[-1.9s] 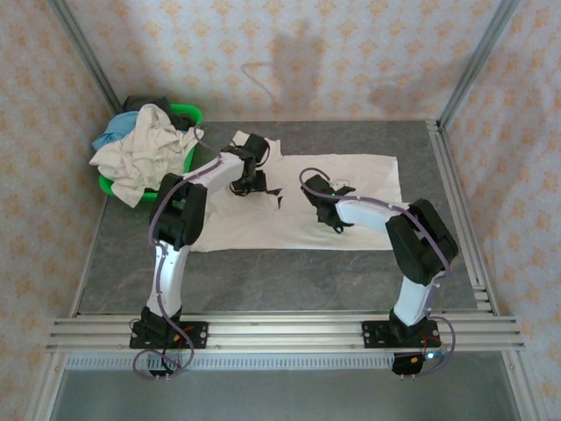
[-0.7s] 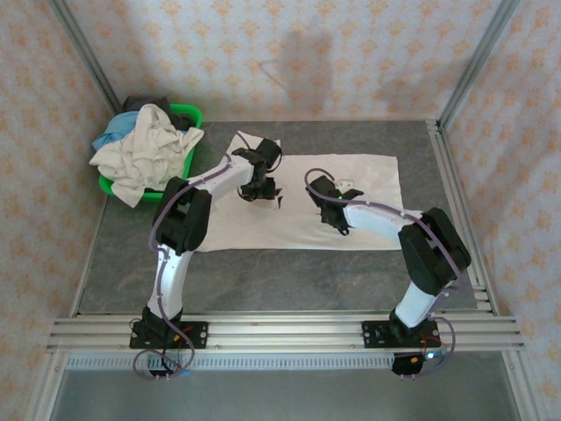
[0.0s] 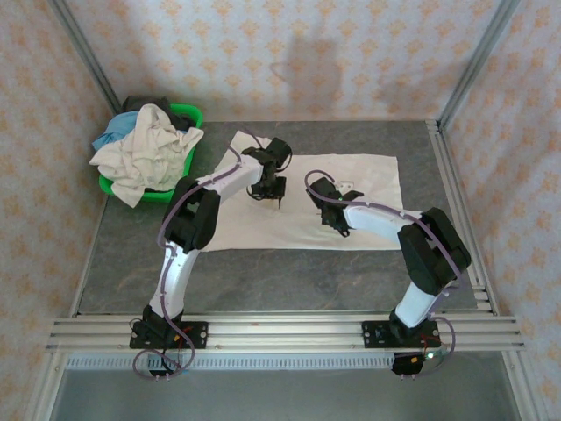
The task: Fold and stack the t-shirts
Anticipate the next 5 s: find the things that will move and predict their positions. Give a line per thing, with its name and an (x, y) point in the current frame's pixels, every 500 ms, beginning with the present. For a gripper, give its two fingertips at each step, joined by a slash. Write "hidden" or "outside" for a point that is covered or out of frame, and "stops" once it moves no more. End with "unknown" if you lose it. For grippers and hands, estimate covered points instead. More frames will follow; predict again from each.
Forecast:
robot's left gripper: (271, 196)/(272, 196) (242, 196)/(256, 196) (248, 191)/(248, 191) (224, 205)/(237, 203) (213, 215)/(225, 212) (209, 216)/(220, 212) (209, 217)/(219, 214) (203, 214)/(217, 210) (203, 246)/(218, 242) (200, 244)/(220, 238) (197, 244)/(213, 238)
robot's right gripper: (334, 215)/(351, 216) (334, 215)/(351, 217) (334, 215)/(352, 217) (314, 204)/(331, 205) (266, 193)/(280, 192) (277, 193)/(277, 193) (290, 186)/(296, 186) (324, 208)/(335, 208) (359, 237)/(371, 241) (352, 231)/(366, 238) (365, 236)/(378, 244)

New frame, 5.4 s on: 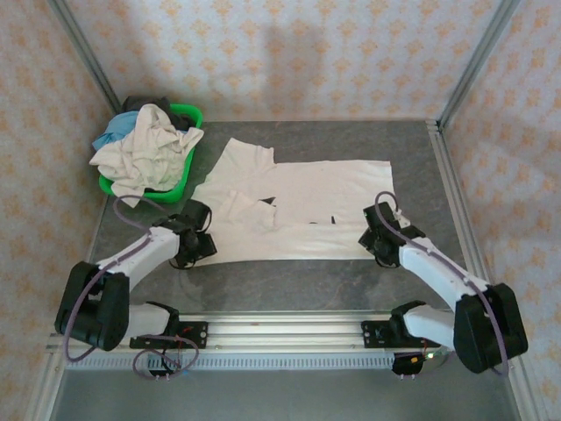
cream t-shirt with black print: (292, 208) (292, 208) (292, 208) (292, 208) (292, 208) (293, 214) (294, 221) (294, 222) (293, 217) (293, 222) (294, 222)
robot's left gripper: (189, 258)/(208, 250) (209, 163)/(232, 156) (225, 149)/(245, 144) (224, 148)/(239, 142) (237, 146)/(237, 146) (220, 157)/(220, 157) (217, 213)/(217, 213) (216, 209)/(216, 209) (217, 181)/(217, 181) (210, 185)/(210, 185) (202, 220)/(202, 220)
robot's right gripper: (369, 240)/(383, 249) (367, 167)/(387, 176) (378, 163)/(396, 171) (375, 166)/(389, 171) (382, 164)/(382, 164) (387, 182)/(387, 182) (392, 199)/(398, 202) (380, 196)/(389, 202) (390, 189)/(390, 189) (399, 185)/(399, 185) (400, 203)/(400, 203)

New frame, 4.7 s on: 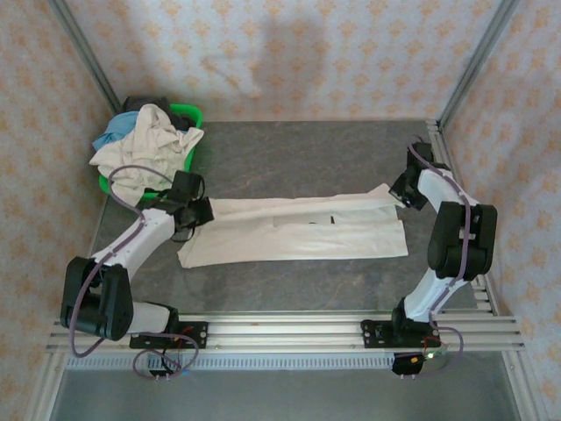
cream t-shirt with black print: (294, 228) (294, 219) (294, 220) (295, 225) (295, 227) (295, 227) (295, 227) (295, 227) (295, 227) (294, 222) (294, 213)
robot's left gripper: (202, 214)/(202, 214) (204, 212)/(204, 212) (210, 165)/(210, 165) (203, 217)/(203, 217) (198, 224)/(206, 221) (195, 214)/(212, 207) (200, 219)/(213, 214) (200, 223)/(204, 222) (196, 212)/(196, 212) (200, 183)/(200, 183) (202, 187)/(202, 187)
robot's right gripper: (404, 199)/(404, 199) (399, 202)/(399, 202) (399, 168)/(399, 168) (399, 201)/(399, 201) (402, 211)/(407, 215) (393, 206)/(403, 213) (397, 204)/(407, 212) (398, 207)/(405, 213) (404, 206)/(404, 206) (398, 195)/(407, 203) (395, 206)/(396, 207)

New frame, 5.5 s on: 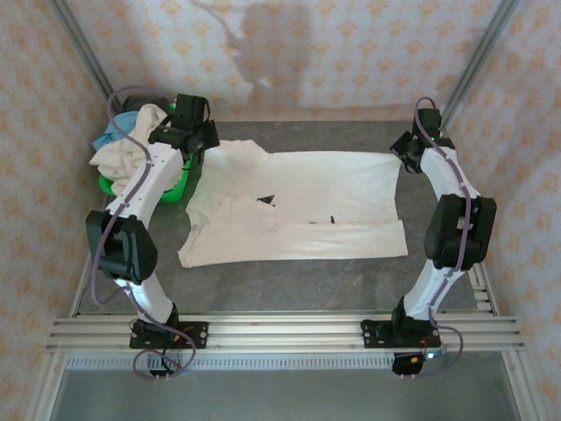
cream t-shirt with black print: (294, 204) (293, 219) (292, 226) stops
robot's left gripper: (204, 136)/(204, 136) (198, 190)/(198, 190) (199, 223)/(199, 223) (192, 231)/(199, 229) (197, 215)/(212, 210) (228, 215)/(243, 213) (252, 223)/(261, 223) (254, 241)/(263, 241) (269, 200)/(279, 201) (257, 223)/(267, 224) (252, 244)/(264, 243)
robot's right gripper: (403, 153)/(403, 153) (396, 195)/(396, 195) (399, 207)/(399, 207) (402, 210)/(406, 214) (385, 199)/(395, 207) (377, 206)/(386, 213) (377, 206)/(387, 213) (378, 208)/(387, 215) (372, 206)/(382, 213) (375, 208)/(384, 214) (376, 210)/(385, 216)

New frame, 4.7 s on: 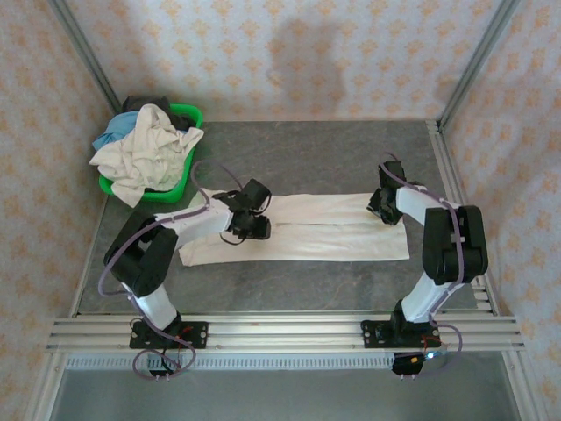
cream t-shirt with black print: (293, 227) (293, 227) (293, 227) (293, 227) (293, 227) (306, 227) (307, 224) (308, 221) (305, 222) (299, 226) (287, 226)
robot's left gripper: (254, 233)/(265, 233) (250, 237)/(265, 236) (233, 211)/(244, 210) (227, 240)/(238, 239) (221, 241)/(236, 238) (211, 213)/(223, 208) (214, 213)/(228, 208) (240, 199)/(253, 195) (271, 154)/(287, 149) (252, 153)/(278, 145) (267, 156)/(289, 148)
robot's right gripper: (376, 209)/(385, 216) (375, 210)/(385, 216) (374, 209)/(383, 215) (375, 209)/(384, 215) (361, 200)/(371, 206) (374, 204)/(383, 211) (376, 207)/(387, 216) (356, 217)/(370, 223) (329, 239)/(347, 240) (310, 245)/(327, 244) (293, 245)/(309, 246)

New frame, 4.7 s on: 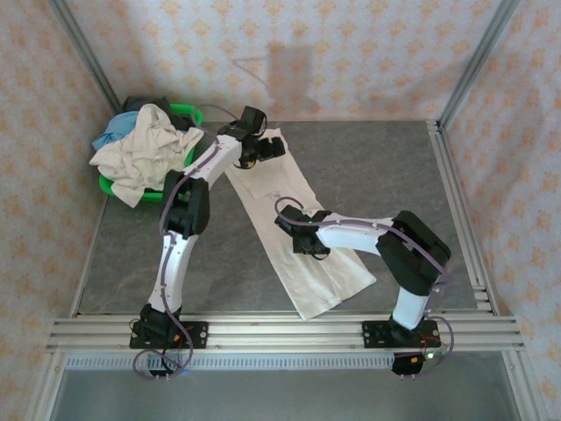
cream t-shirt with black print: (297, 228) (280, 225) (277, 219) (277, 219) (277, 219) (277, 219) (275, 218) (275, 205) (275, 188) (275, 184) (274, 183)
robot's left gripper: (254, 161)/(279, 152) (273, 157)/(294, 149) (281, 149)/(303, 142) (239, 144)/(268, 139) (220, 260)/(243, 260) (240, 297)/(257, 297) (255, 297)/(255, 297) (245, 260)/(245, 260) (250, 202)/(250, 202) (249, 193)/(249, 193) (237, 193)/(247, 188)
robot's right gripper: (303, 244)/(320, 244) (272, 245)/(290, 245) (287, 246)/(308, 245) (313, 276)/(331, 276) (313, 289)/(327, 290) (317, 298)/(331, 298) (314, 291)/(315, 291) (308, 255)/(308, 255) (304, 197)/(305, 197) (300, 188)/(301, 188) (302, 177)/(312, 178)

